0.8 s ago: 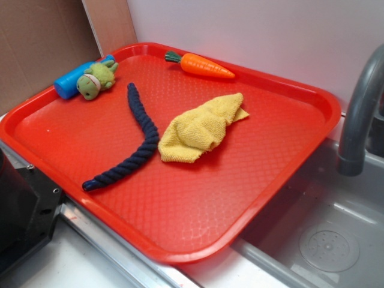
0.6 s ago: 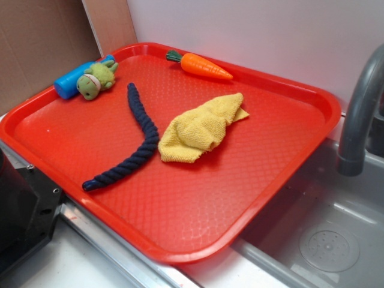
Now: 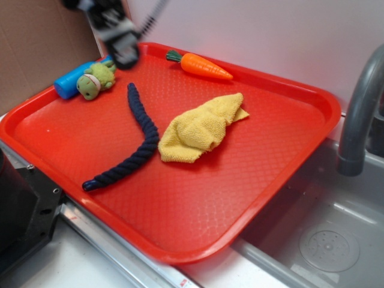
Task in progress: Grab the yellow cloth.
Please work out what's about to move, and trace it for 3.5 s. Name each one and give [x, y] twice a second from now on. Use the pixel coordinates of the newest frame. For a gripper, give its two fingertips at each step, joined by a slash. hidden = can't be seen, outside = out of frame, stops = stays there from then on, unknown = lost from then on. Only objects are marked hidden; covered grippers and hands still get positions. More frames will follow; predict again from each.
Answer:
yellow cloth: [201, 127] [201, 127] [202, 128] [203, 128] [197, 134] [158, 121] [86, 30] [102, 11]
robot's right gripper: [111, 31]/[129, 53] [144, 45]/[156, 72] [185, 87]/[196, 115] [206, 105]/[214, 126] [209, 122]/[213, 132] [157, 105]/[163, 113] [92, 0]/[104, 5] outside

